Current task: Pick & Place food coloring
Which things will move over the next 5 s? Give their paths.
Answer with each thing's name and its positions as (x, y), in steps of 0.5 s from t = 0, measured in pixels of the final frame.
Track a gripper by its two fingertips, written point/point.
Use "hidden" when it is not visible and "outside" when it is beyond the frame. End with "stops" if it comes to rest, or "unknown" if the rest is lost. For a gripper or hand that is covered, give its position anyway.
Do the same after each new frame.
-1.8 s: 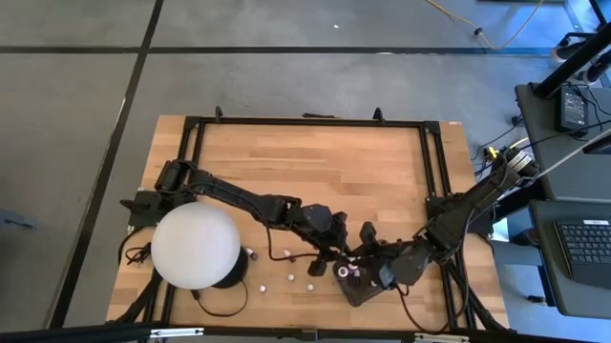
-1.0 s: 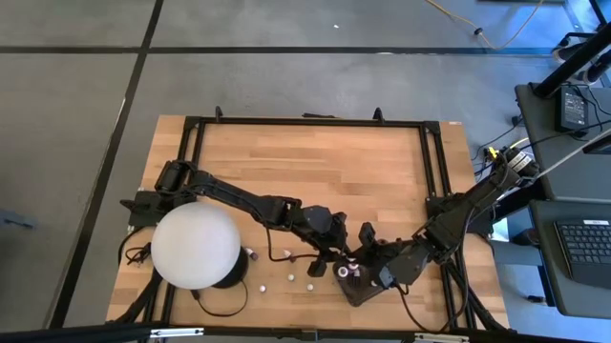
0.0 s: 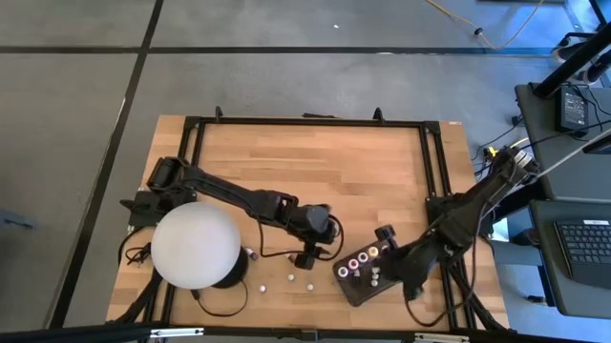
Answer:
red food coloring bottle: (289, 256) (289, 256) hidden hidden hidden hidden hidden hidden hidden (361, 257) (357, 270)
robot's left gripper: (333, 242)/(330, 253) (330, 242)/(327, 253) (326, 242)/(325, 253) (320, 246)/(318, 261) (295, 242)/(293, 256) (290, 252)/(288, 261) (290, 253)/(289, 257) (328, 235)/(327, 239) (361, 239)/(357, 243) (362, 255)/(358, 259) (359, 268)/(354, 273)
robot's right gripper: (377, 271)/(375, 268) (386, 279)/(385, 275) (385, 279)/(384, 275) (386, 280)/(385, 272) (387, 276)/(386, 268) (387, 275)/(385, 266) (390, 269)/(389, 260) (394, 247)/(394, 237) (396, 242)/(396, 233) (377, 251)/(376, 242) (387, 264)/(381, 254)

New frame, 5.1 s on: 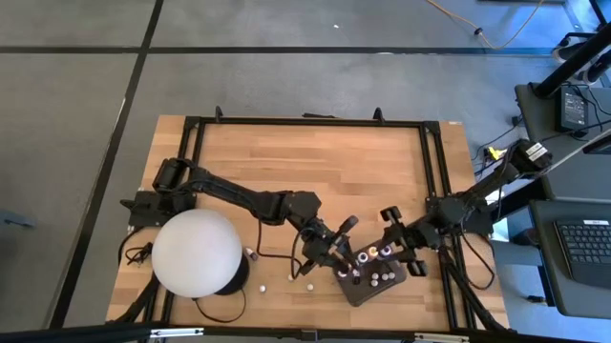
robot's right gripper: (383, 262)/(378, 253) (362, 266)/(354, 247) (356, 282)/(344, 260) (357, 285)/(344, 264) (357, 283)/(344, 262) (357, 283)/(343, 262) (358, 285)/(343, 264) (357, 284)/(343, 263) (351, 277)/(342, 263) (350, 276)/(345, 268) (349, 275)/(347, 272)

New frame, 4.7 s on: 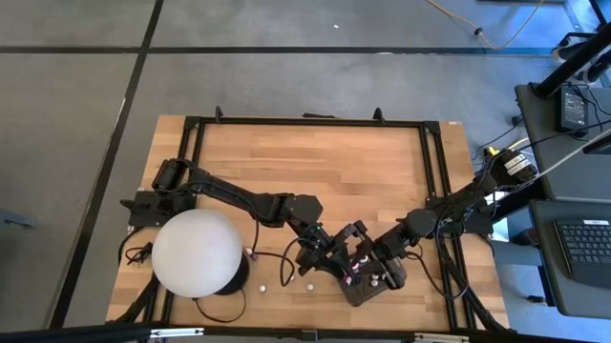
red food coloring bottle: (350, 278) (350, 279) (350, 279) (351, 278) (353, 276) (353, 275) (353, 275) (353, 275) (353, 275) (349, 266) (360, 274)
robot's left gripper: (353, 277)/(348, 281) (352, 279)/(347, 283) (352, 280)/(347, 283) (356, 275)/(352, 279) (357, 276)/(352, 280) (356, 275)/(351, 279) (356, 275)/(351, 279) (356, 275)/(351, 280) (356, 270)/(346, 279) (345, 254)/(335, 264) (341, 241)/(332, 251)
robot's right gripper: (350, 275)/(346, 270) (349, 274)/(348, 273) (351, 278)/(349, 275) (352, 282)/(346, 273) (351, 279)/(345, 270) (353, 282)/(347, 273) (353, 280)/(349, 275) (352, 280)/(349, 276) (351, 279)/(349, 275) (353, 265)/(351, 262) (378, 273)/(377, 270)

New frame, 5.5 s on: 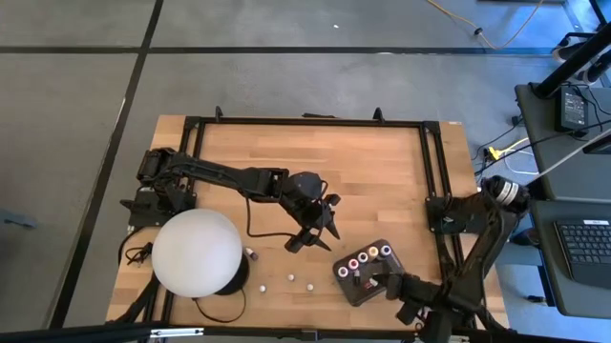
red food coloring bottle: (370, 283) (371, 286) (374, 285) (368, 285) (362, 284) (358, 287) stops
robot's left gripper: (339, 239)/(331, 250) (339, 239)/(331, 250) (339, 239)/(331, 250) (340, 239)/(331, 250) (340, 239)/(332, 249) (339, 240)/(331, 250) (334, 252)/(325, 262) (328, 270)/(320, 280) (309, 266)/(304, 277) (301, 274)/(295, 284) (293, 271)/(287, 280)
robot's right gripper: (375, 276)/(373, 276) (377, 280)/(374, 280) (379, 280)/(377, 281) (373, 277)/(371, 279) (370, 272)/(366, 276) (374, 276)/(370, 277) (402, 256)/(398, 250) (401, 249)/(399, 242) stops

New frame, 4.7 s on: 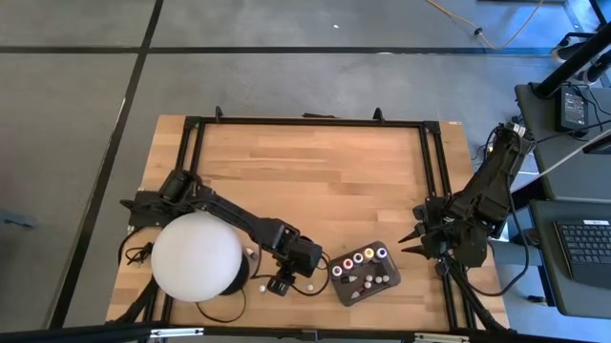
white globe lamp: (199, 256) (198, 257) (198, 257) (197, 260) (197, 259) (199, 254) (199, 254) (200, 258) (202, 269) stops
robot's left gripper: (298, 273)/(293, 283) (296, 269)/(291, 278) (299, 270)/(294, 280) (294, 270)/(290, 277) (295, 267)/(293, 272) (327, 251)/(326, 256) (340, 267)/(339, 272) (349, 279)/(348, 284) (351, 281)/(349, 286) (353, 278)/(350, 283) (353, 275)/(351, 280)
robot's right gripper: (401, 250)/(398, 243) (401, 250)/(398, 243) (401, 250)/(399, 243) (401, 250)/(399, 243) (401, 249)/(399, 242) (401, 249)/(399, 242) (404, 254)/(401, 247) (403, 251)/(400, 244) (403, 251)/(400, 244) (401, 260)/(398, 253) (384, 273)/(382, 265)

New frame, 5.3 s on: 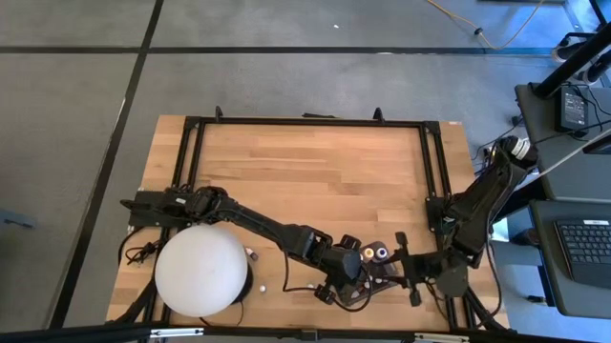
robot's left gripper: (354, 275)/(351, 280) (359, 273)/(357, 278) (362, 272)/(359, 277) (362, 274)/(359, 279) (361, 274)/(359, 279) (357, 275)/(355, 280) (358, 275)/(353, 284) (353, 266)/(347, 278) (338, 255)/(334, 268) (325, 259)/(323, 272) (319, 262)/(317, 275)
robot's right gripper: (376, 276)/(375, 267) (362, 283)/(361, 264) (359, 284)/(357, 271) (359, 282)/(357, 273) (359, 281)/(358, 275) (361, 285)/(360, 279) (364, 287)/(363, 281) (369, 295)/(366, 289) (373, 285)/(371, 279) (372, 282)/(370, 276) (363, 292)/(360, 286)

